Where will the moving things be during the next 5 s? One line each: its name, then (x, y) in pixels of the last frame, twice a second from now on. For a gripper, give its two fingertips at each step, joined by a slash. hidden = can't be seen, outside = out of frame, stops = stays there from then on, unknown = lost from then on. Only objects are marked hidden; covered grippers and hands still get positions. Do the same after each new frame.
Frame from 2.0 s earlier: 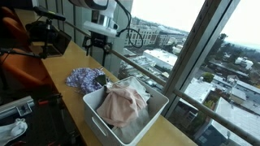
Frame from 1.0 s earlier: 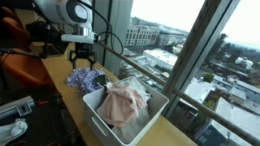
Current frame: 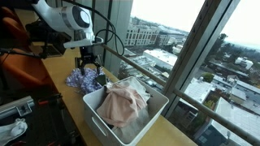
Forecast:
red plush fruit with green leaves: (105, 86) (105, 86) (105, 86) (105, 86) (105, 86) (108, 83) (117, 76) (127, 76) (131, 85) (124, 99) (115, 112)
peach pink cloth: (122, 105) (122, 105) (122, 105) (122, 105) (122, 105) (123, 104) (127, 103) (135, 105) (142, 110) stops
gripper: (99, 74)/(84, 75) (104, 73)/(90, 74) (108, 75)/(95, 76) (106, 77)/(98, 79) (102, 79)/(101, 79) (108, 73)/(107, 74) (124, 58)/(123, 59) (137, 57)/(136, 57) (139, 63)/(137, 64) (136, 75)/(134, 75) (138, 76)/(127, 78)

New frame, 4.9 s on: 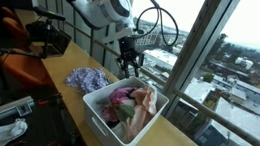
red plush fruit with green leaves: (119, 109) (106, 122) stops
purple checkered garment: (87, 80) (87, 80) (87, 80) (87, 80) (87, 81) (88, 81) (90, 83) (97, 82) (109, 70) (121, 50) (130, 32)
gripper: (137, 77)/(129, 78) (131, 69)/(116, 70) (106, 64)/(93, 63) (97, 65)/(84, 64) (95, 75)/(83, 74) (91, 88)/(80, 86) (92, 88)/(88, 88) (103, 78)/(102, 78) (114, 59)/(113, 59) (126, 27)/(125, 27) (139, 1)/(138, 1)

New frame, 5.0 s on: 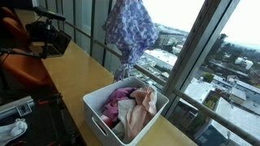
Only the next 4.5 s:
purple checkered garment: (130, 32) (145, 27) (160, 22) (165, 18) (158, 29) (142, 54) (130, 72) (122, 91) (119, 103) (117, 106)
gripper: (139, 1)/(138, 1) outside outside outside outside (150, 33)/(149, 33) (138, 55)/(137, 55) (133, 63)/(131, 63) (140, 61)/(127, 58) (140, 58)/(122, 55)

